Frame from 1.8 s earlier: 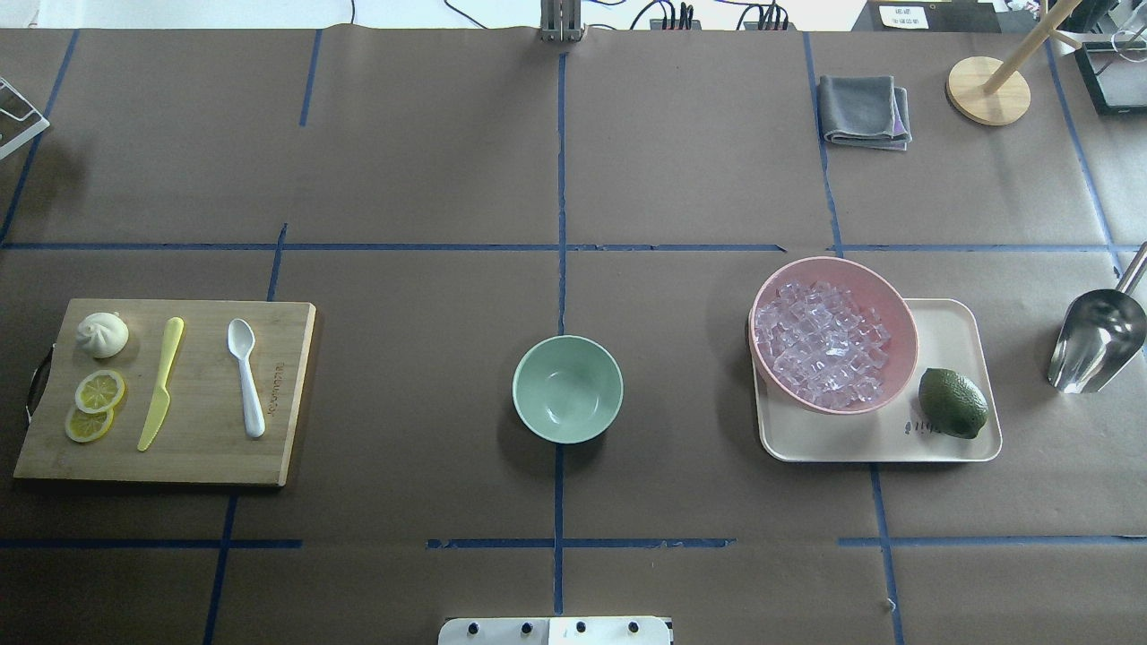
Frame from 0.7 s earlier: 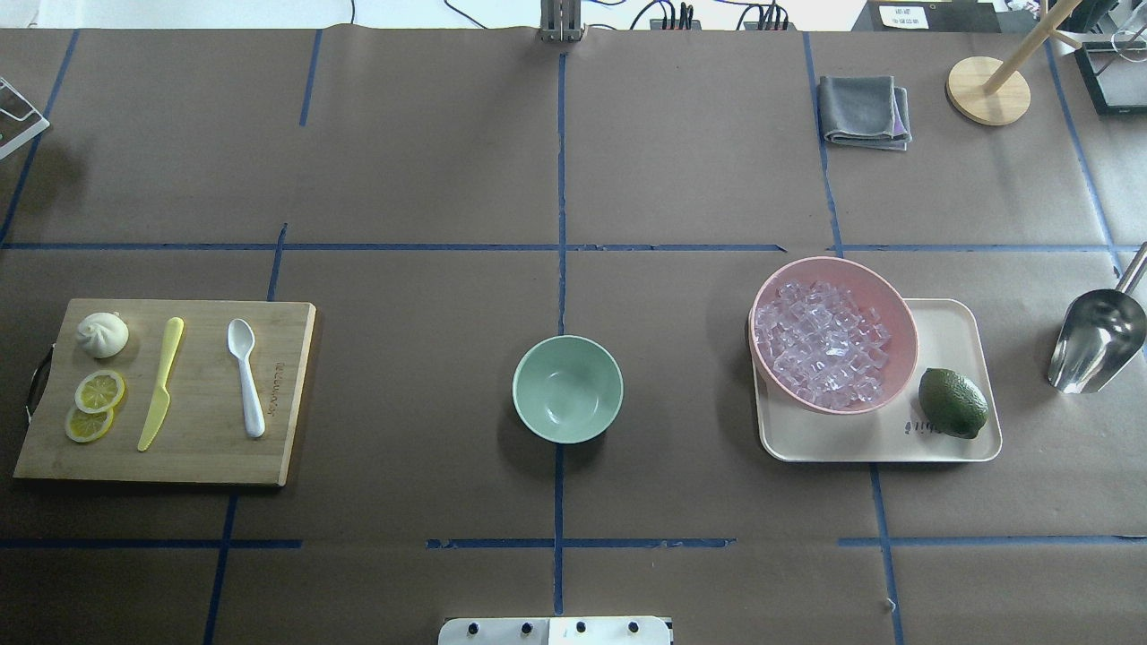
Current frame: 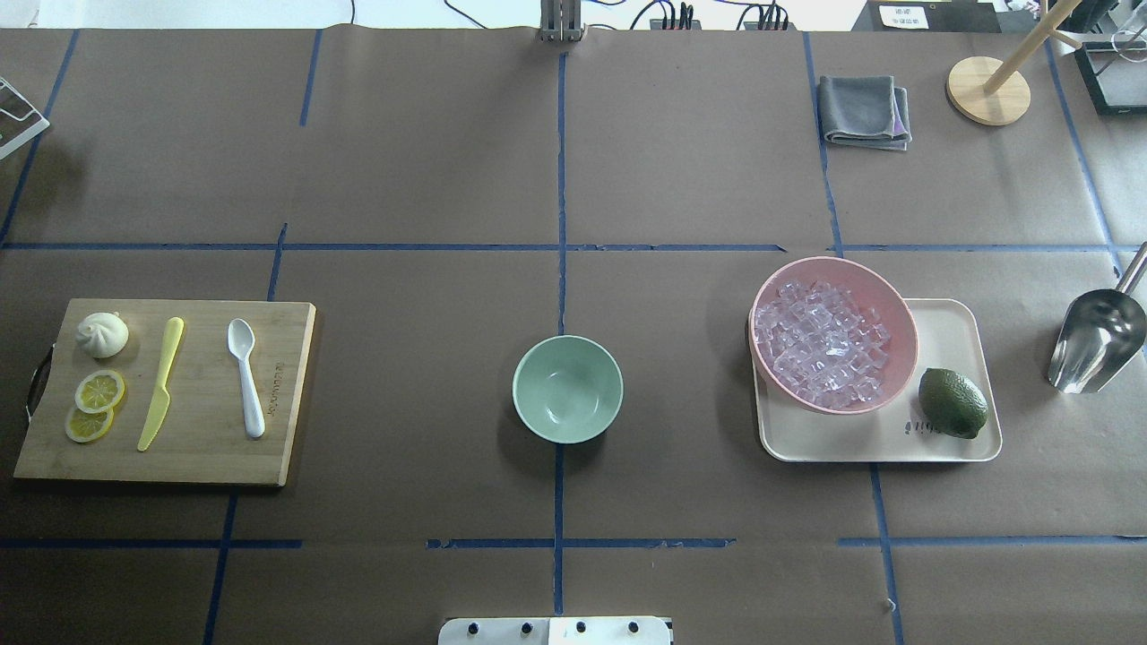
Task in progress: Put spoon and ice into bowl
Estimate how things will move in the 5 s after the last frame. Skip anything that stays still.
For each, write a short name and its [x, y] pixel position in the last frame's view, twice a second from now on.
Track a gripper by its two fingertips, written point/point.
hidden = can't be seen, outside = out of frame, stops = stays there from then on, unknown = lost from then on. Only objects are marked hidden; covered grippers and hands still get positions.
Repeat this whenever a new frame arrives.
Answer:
robot's left gripper: outside outside outside outside/[43, 253] [96, 302]/[175, 294] [166, 335]/[240, 324] [207, 365]/[276, 352] [220, 375]/[282, 363] [222, 376]/[275, 366] [225, 376]/[270, 367] [241, 375]/[252, 373]

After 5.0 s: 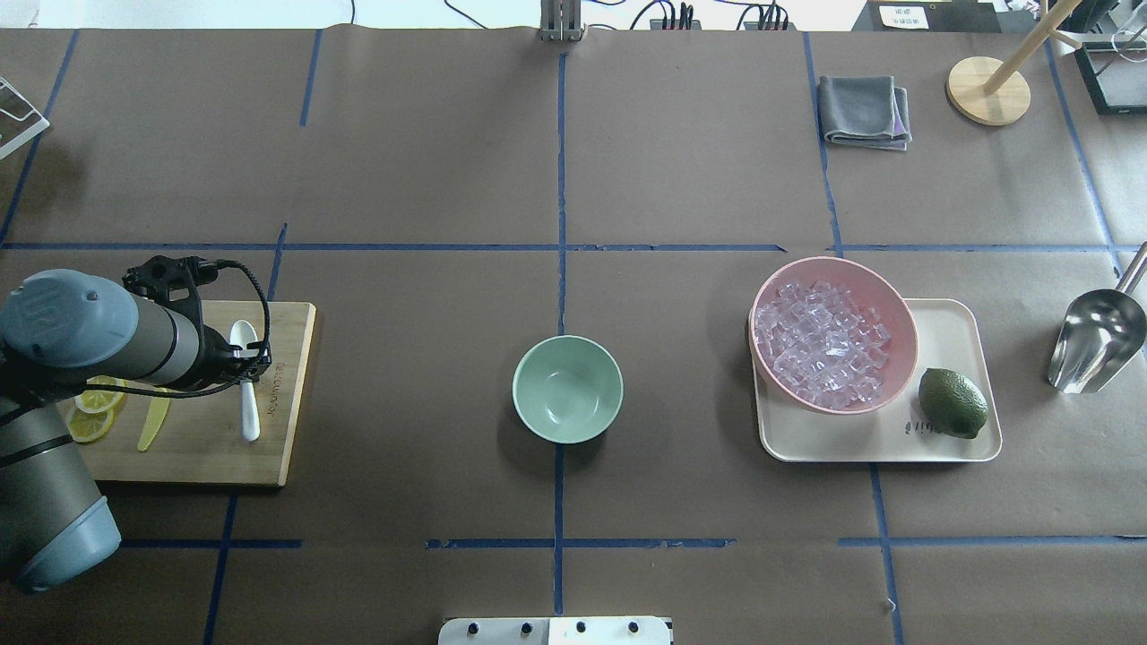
white plastic spoon: [247, 378] [264, 376] [313, 379] [429, 394] [536, 407] [552, 412] [566, 416] stops
robot's left gripper: [241, 376]/[252, 374] [238, 382]/[250, 379] [364, 368]/[377, 366] [470, 404]/[483, 402] [526, 397]/[538, 395] [549, 390]/[561, 388] [532, 388]/[585, 380] [448, 340]/[524, 332] [309, 297]/[390, 299] [243, 260]/[326, 264] [222, 249]/[305, 253]
robot's right gripper: outside outside outside [1041, 198]/[1110, 214] [957, 203]/[1025, 221] [935, 205]/[1004, 223] [916, 213]/[986, 228] [860, 237]/[931, 248] [806, 279]/[876, 286] [802, 304]/[872, 309] [802, 325]/[870, 330]

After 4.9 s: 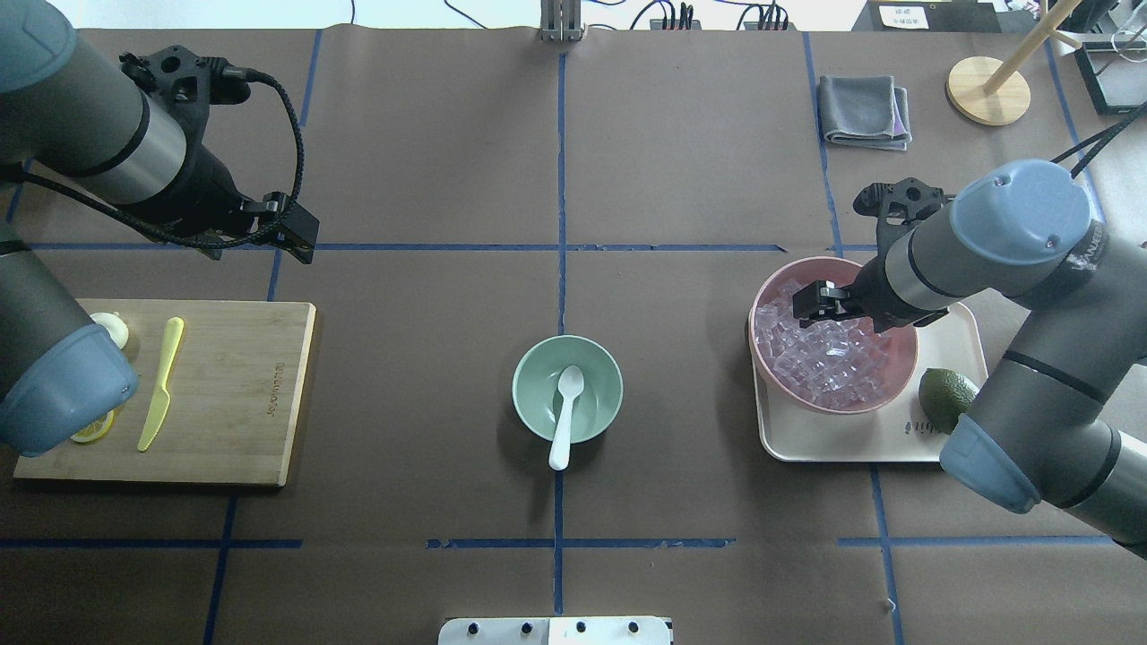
clear ice cube: [837, 348] [837, 348] [837, 348] [818, 336] [750, 331] [632, 367] hidden hidden [582, 382] stops
robot's left gripper: [224, 250]/[307, 254] [220, 247]/[303, 250] [218, 246]/[302, 249] [212, 245]/[296, 248] [97, 245]/[180, 262] [12, 240]/[102, 252] outside/[28, 253] outside outside outside outside
robot's right gripper: [803, 320]/[871, 324] [805, 338]/[864, 341] [823, 345]/[844, 346] [816, 339]/[835, 340] [743, 316]/[764, 317] [628, 359]/[648, 359] [575, 384]/[595, 383] [561, 376]/[606, 374] [577, 318]/[654, 320] [733, 224]/[811, 215] [935, 193]/[1012, 174]

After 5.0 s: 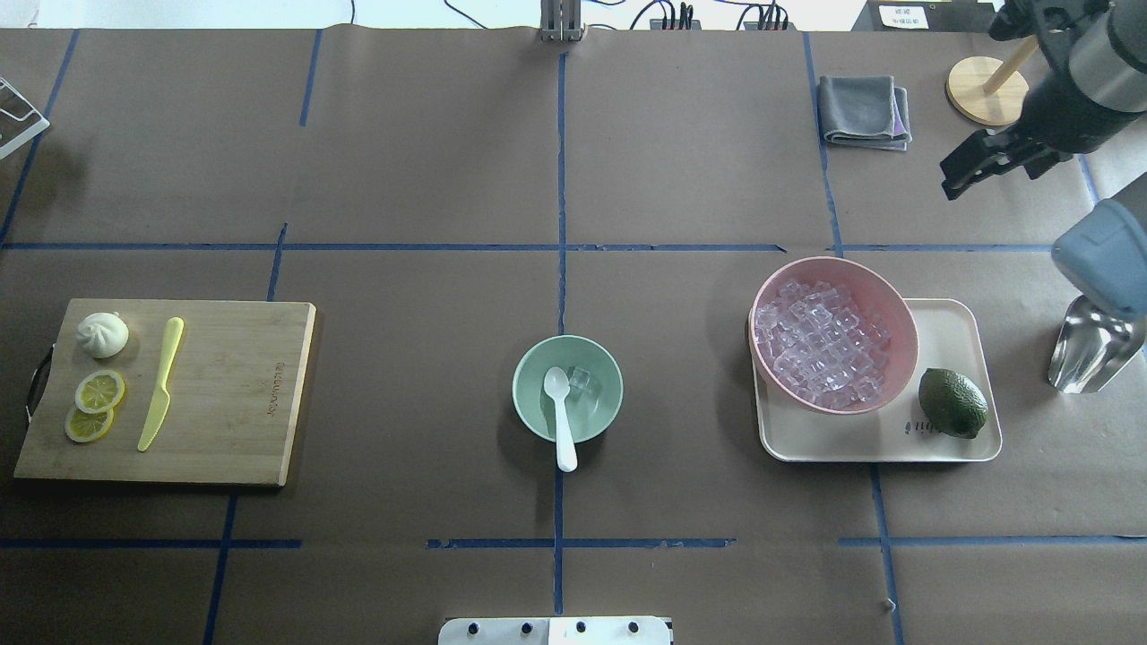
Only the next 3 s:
robot's right gripper: [947, 194]/[1023, 174] [1141, 212]/outside outside outside outside stops

